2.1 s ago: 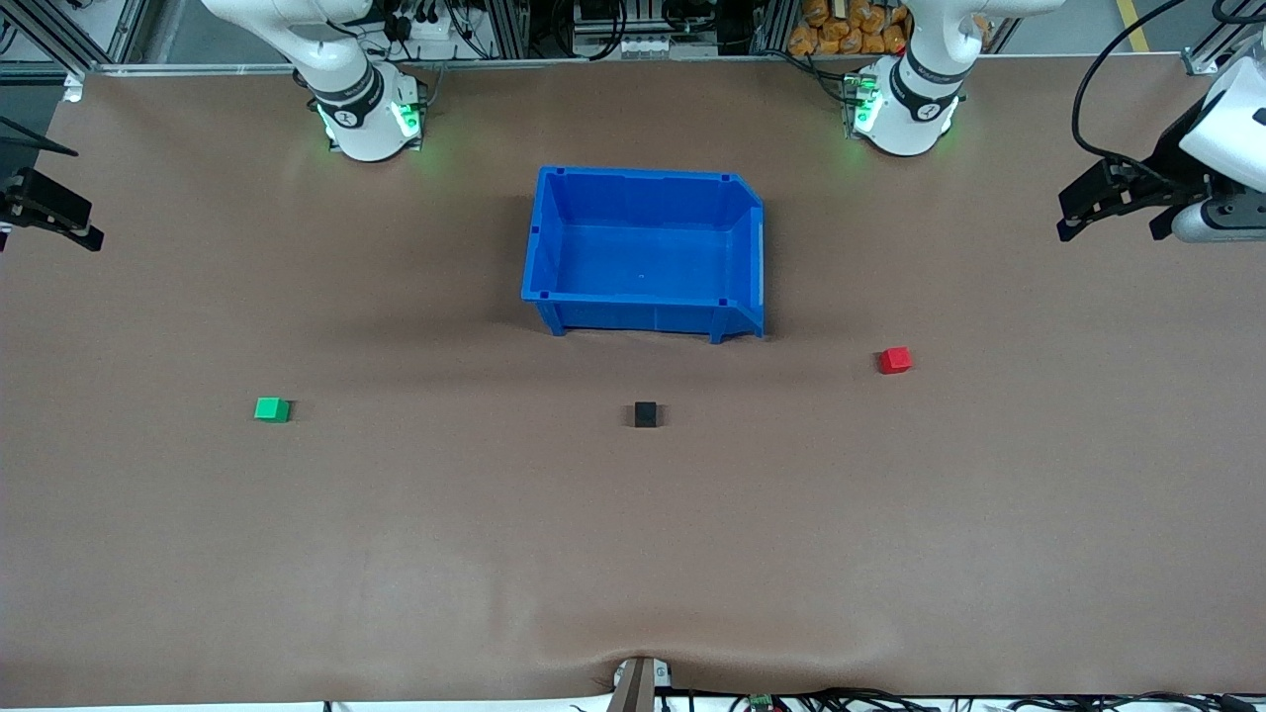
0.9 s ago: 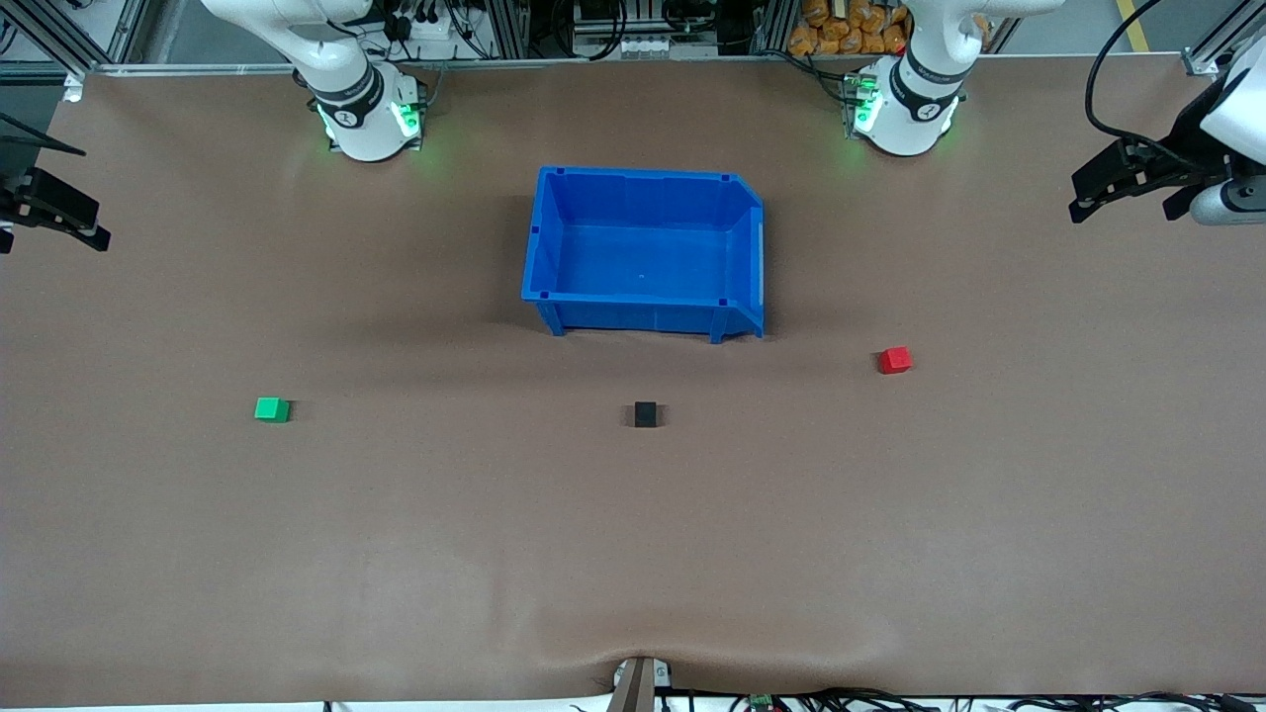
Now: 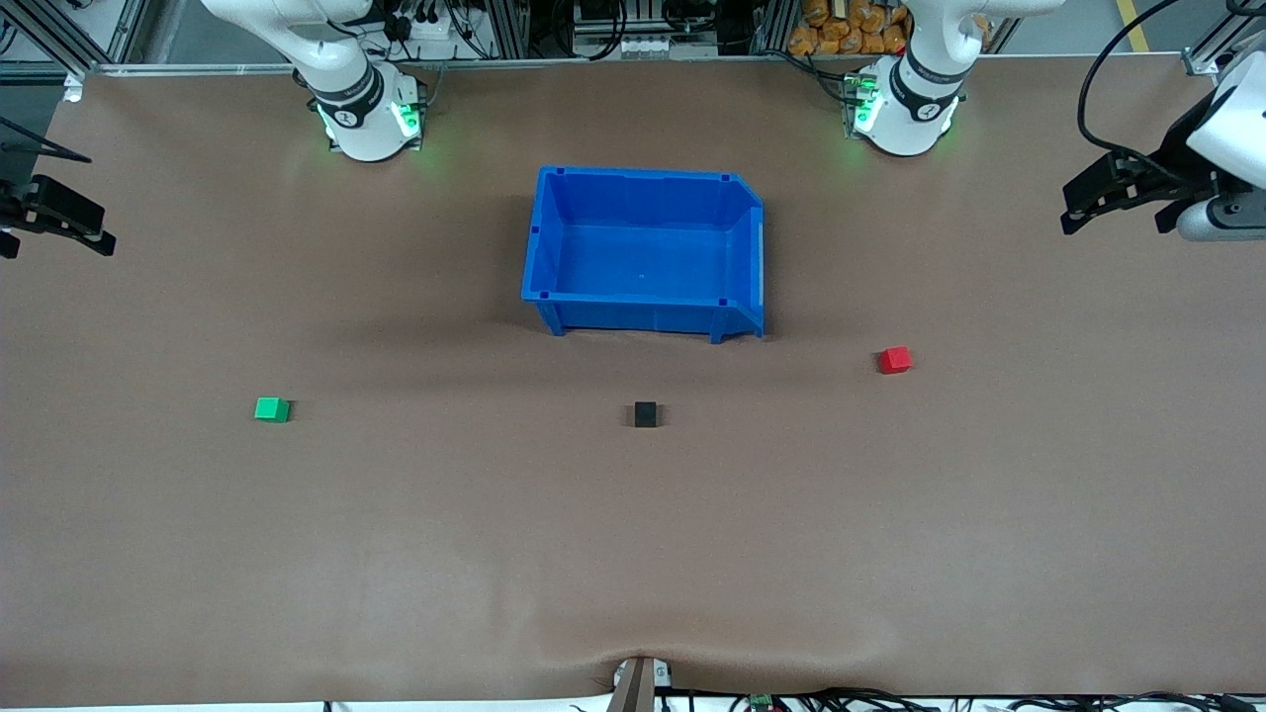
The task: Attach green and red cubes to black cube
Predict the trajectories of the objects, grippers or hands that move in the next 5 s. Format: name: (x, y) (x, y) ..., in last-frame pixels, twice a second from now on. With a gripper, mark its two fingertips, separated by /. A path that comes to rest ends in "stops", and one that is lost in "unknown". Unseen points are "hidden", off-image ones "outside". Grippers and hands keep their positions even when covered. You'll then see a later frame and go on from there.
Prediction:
robot's left gripper: (1071, 233)/(1160, 229) (1052, 249)/(1140, 248) (1026, 286)/(1110, 287) (1013, 299)/(1095, 300) (996, 313)/(1075, 315) (933, 356)/(1001, 359) (893, 375)/(954, 375) (880, 375)/(933, 374) (875, 374)/(925, 368) (874, 372)/(922, 366) (875, 369)/(915, 362)
robot's right gripper: (21, 250)/(109, 248) (25, 254)/(113, 251) (26, 254)/(114, 251) (26, 254)/(114, 251) (26, 254)/(114, 251) (27, 255)/(114, 252) (70, 297)/(150, 294) (80, 328)/(159, 325) (100, 360)/(179, 356) (98, 365)/(164, 370) (134, 381)/(189, 388)

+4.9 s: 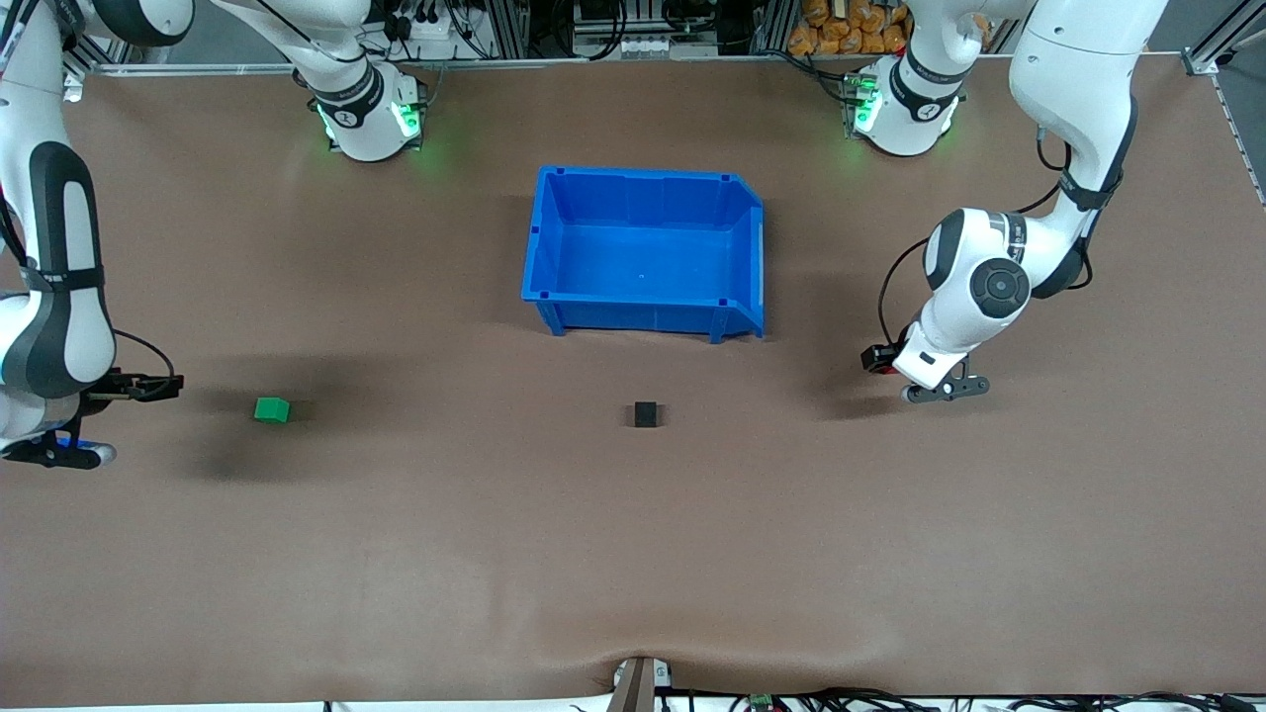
green cube: (271, 409) (271, 409) (271, 409) (271, 409) (273, 408) (277, 407) (316, 414) (399, 421) (494, 432) (573, 441) (595, 432)
red cube: (894, 360) (894, 360) (849, 389) (805, 418) (761, 435) (723, 425) (697, 418) (677, 416) (669, 413) (665, 411) (659, 408)
robot's left gripper: (875, 369)/(917, 362) (883, 368)/(904, 364) (890, 375)/(910, 369) (828, 424)/(843, 409) (762, 450)/(771, 431) (719, 430)/(725, 409) (701, 425)/(700, 403) (683, 424)/(681, 403) (670, 420)/(667, 399) stops
robot's right gripper: (120, 373)/(178, 380) (175, 396)/(227, 402) (230, 411)/(275, 420) (247, 415)/(291, 426) (265, 416)/(290, 422) (269, 417)/(287, 421) (290, 411)/(305, 424) (392, 409)/(403, 429) (508, 427)/(512, 450) (573, 431)/(574, 454) (586, 423)/(586, 445)

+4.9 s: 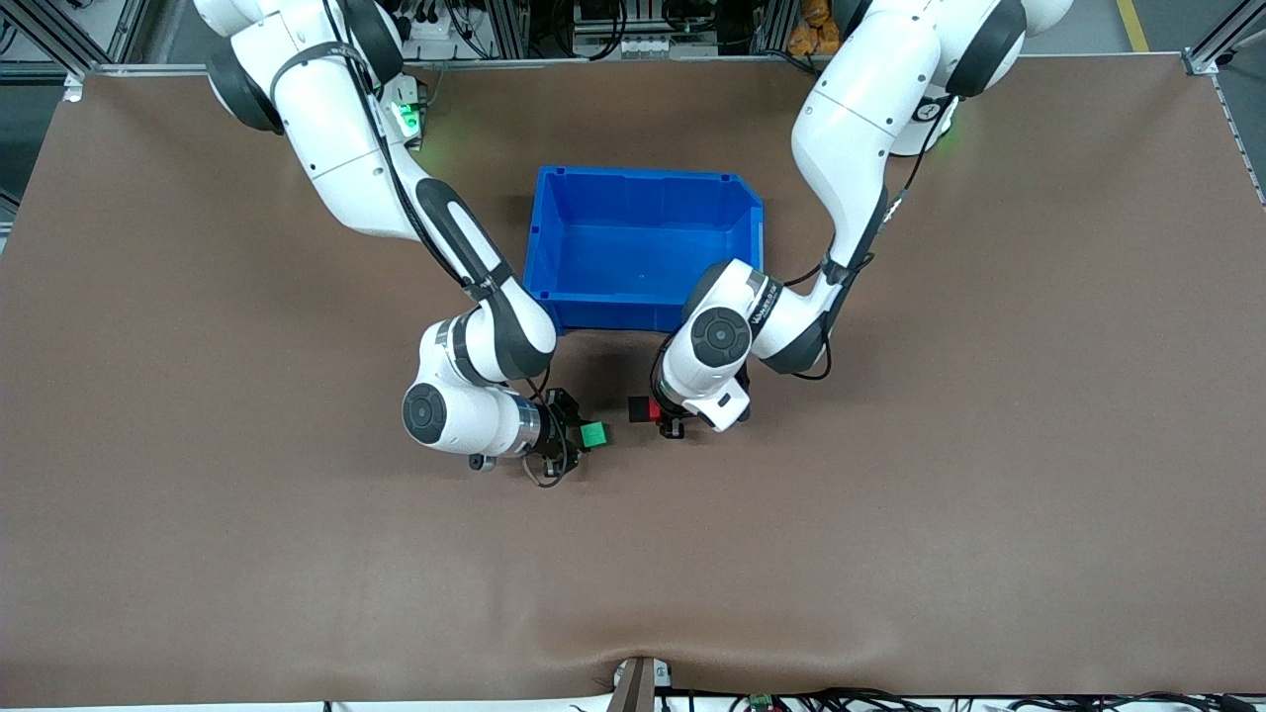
green cube: (591, 435) (605, 421) (619, 407) stops
robot's left gripper: (663, 417)/(662, 395) (661, 435)/(661, 385) (658, 443)/(663, 391) (674, 432)/(693, 380) (704, 430)/(734, 380) (772, 424)/(812, 375) (876, 403)/(933, 366) (956, 355)/(1029, 332) (973, 320)/(1054, 305) (986, 291)/(1071, 282) (1006, 290)/(1093, 280)
robot's right gripper: (587, 425)/(587, 447) (601, 409)/(599, 431) (617, 395)/(616, 418) (575, 386)/(575, 436) (449, 427)/(464, 482) (317, 460)/(353, 500) (175, 468)/(226, 490) (46, 319)/(115, 327) (26, 271)/(103, 279) outside/(61, 271) outside/(66, 274)

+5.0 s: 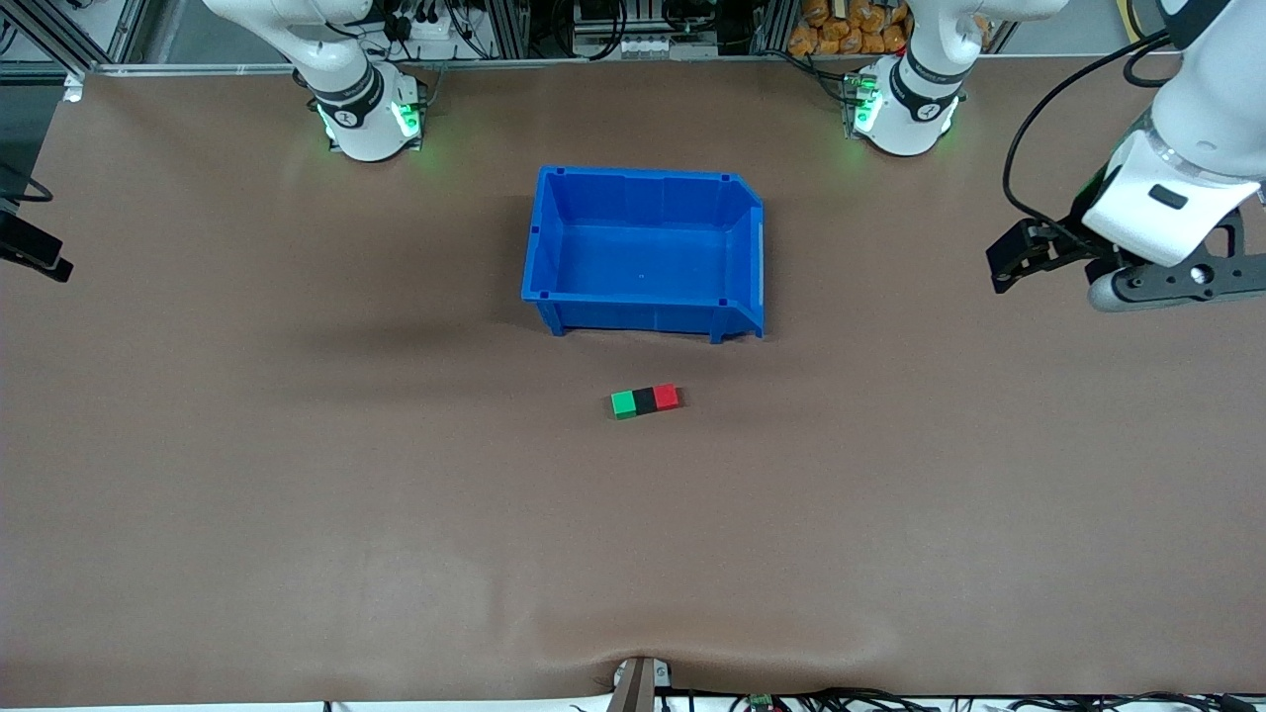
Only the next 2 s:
robot's left gripper: (1003, 291)/(1091, 281) (1014, 247)/(1099, 236) (1013, 232)/(1096, 221) (1017, 230)/(1101, 220) unknown
robot's right gripper: outside/(65, 274) outside/(69, 280) outside/(77, 281) (3, 263)/(92, 271) unknown

